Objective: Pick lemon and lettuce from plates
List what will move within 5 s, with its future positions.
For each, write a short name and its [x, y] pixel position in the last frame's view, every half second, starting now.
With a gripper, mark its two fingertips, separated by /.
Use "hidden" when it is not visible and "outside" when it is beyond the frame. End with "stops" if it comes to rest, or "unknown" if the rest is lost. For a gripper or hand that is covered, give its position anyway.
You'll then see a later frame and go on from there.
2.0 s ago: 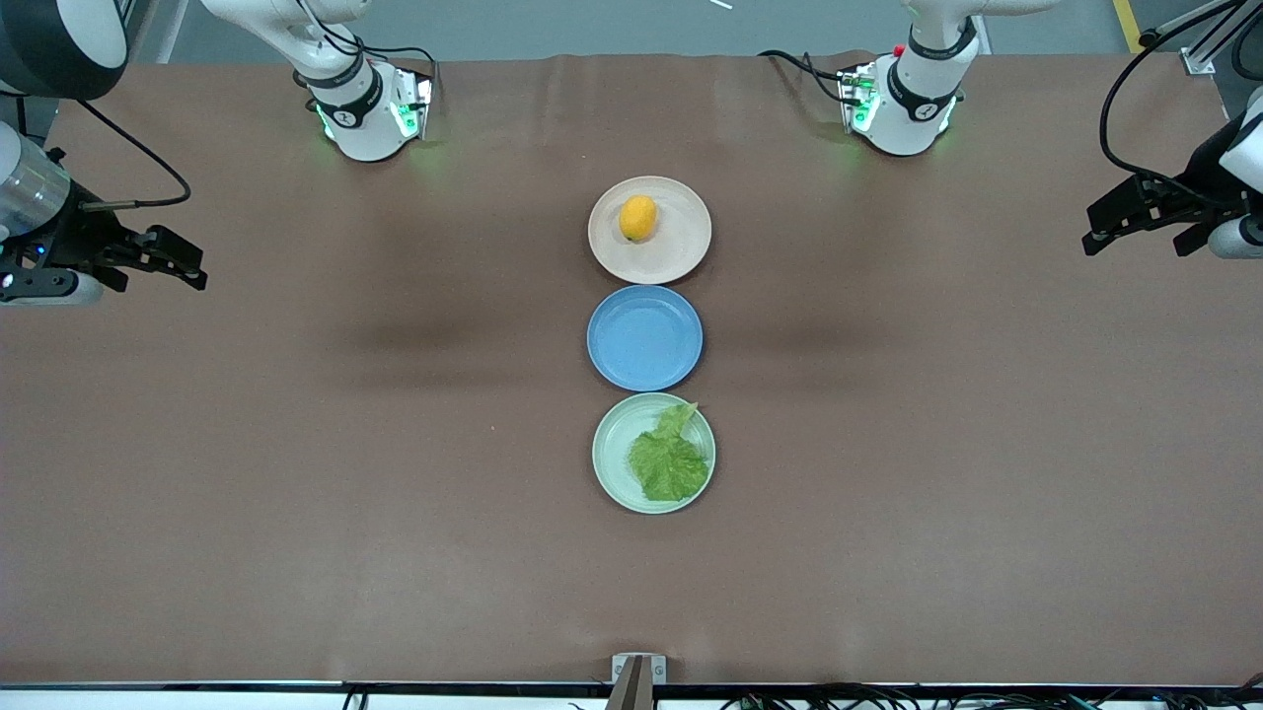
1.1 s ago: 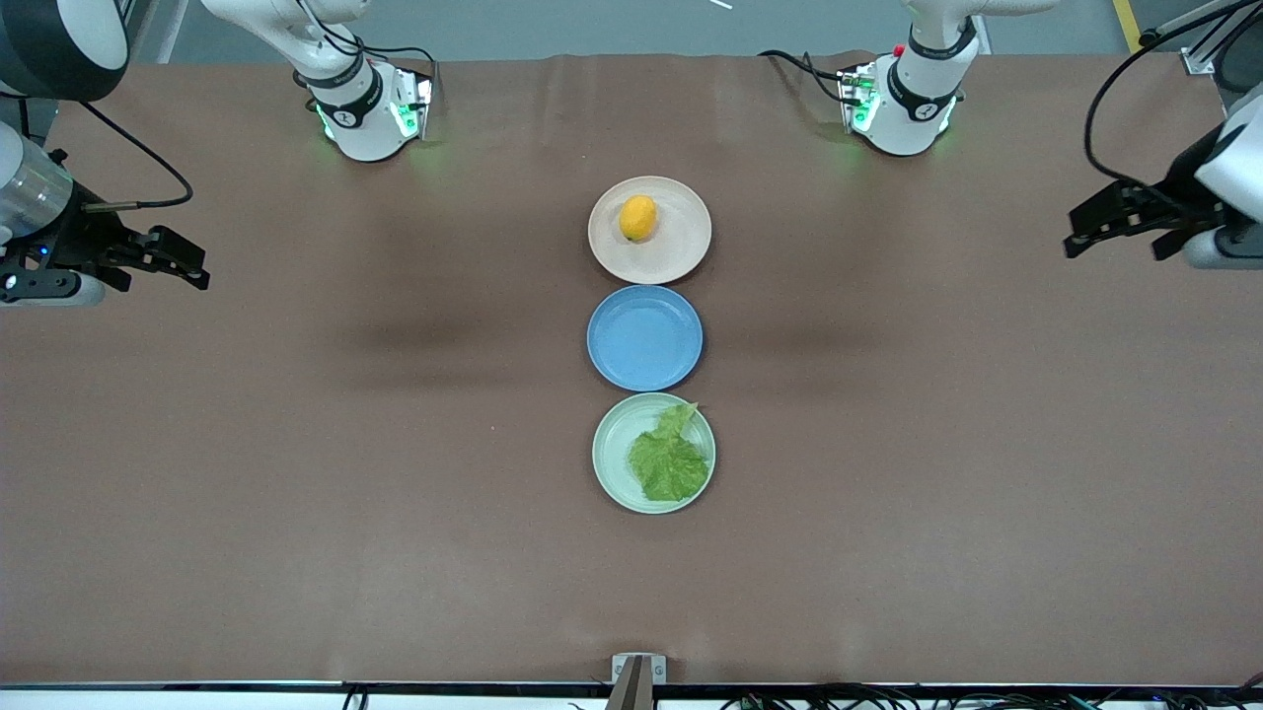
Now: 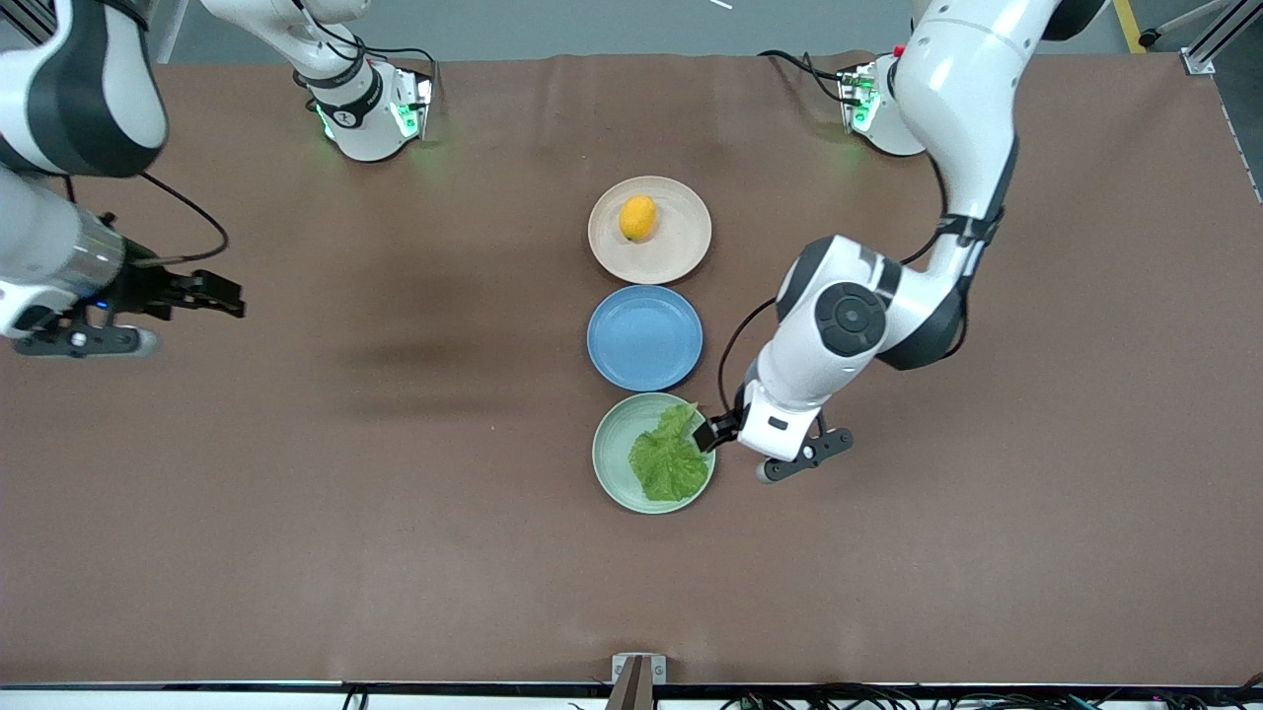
yellow lemon: [637, 217] [637, 217] [637, 217] [637, 217] [637, 217] [638, 220] [622, 238] [517, 304] [395, 382] [369, 402] [356, 404]
green lettuce leaf: [669, 458] [669, 458] [669, 458] [669, 458] [670, 458] [669, 459] [692, 466] [792, 458] [868, 421] [891, 404] [892, 406]
robot's left gripper: [709, 446]/[761, 424] [665, 460]/[707, 433] [670, 460]/[702, 438] [669, 464]/[699, 444] [672, 459]/[689, 448] [673, 457]/[676, 455] [672, 465]/[674, 463] [809, 460]/[811, 458] [885, 417]/[886, 414] [904, 404]/[905, 401] [900, 412]/[908, 398]
robot's right gripper: [172, 313]/[239, 310] [362, 273]/[423, 285] [547, 225]/[597, 243] [603, 223]/[649, 235] [613, 214]/[659, 225] [621, 211]/[665, 222] [625, 230]/[654, 239] [511, 294]/[546, 300] [368, 380]/[403, 382] [348, 400]/[382, 399] [343, 400]/[376, 398]

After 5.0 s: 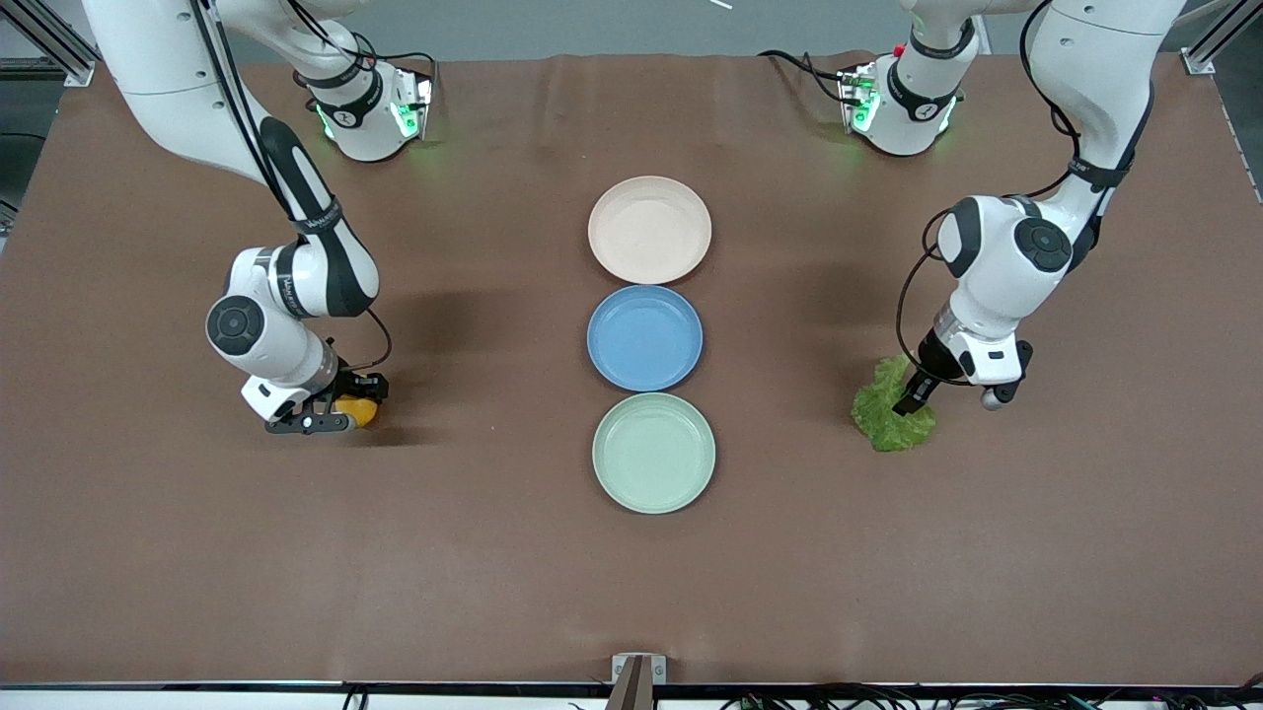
robot's left gripper: [900, 413]/[909, 397] [900, 420]/[933, 399] [913, 390]/[962, 381] [997, 330]/[1059, 326] [1080, 262]/[1157, 261] [1101, 259]/[1185, 258] stops
robot's right gripper: [343, 400]/[376, 398] [334, 401]/[381, 399] [308, 404]/[361, 401] [209, 382]/[272, 382] [165, 381]/[234, 382] [146, 367]/[216, 368] [135, 309]/[203, 311] [131, 272]/[199, 275] stops

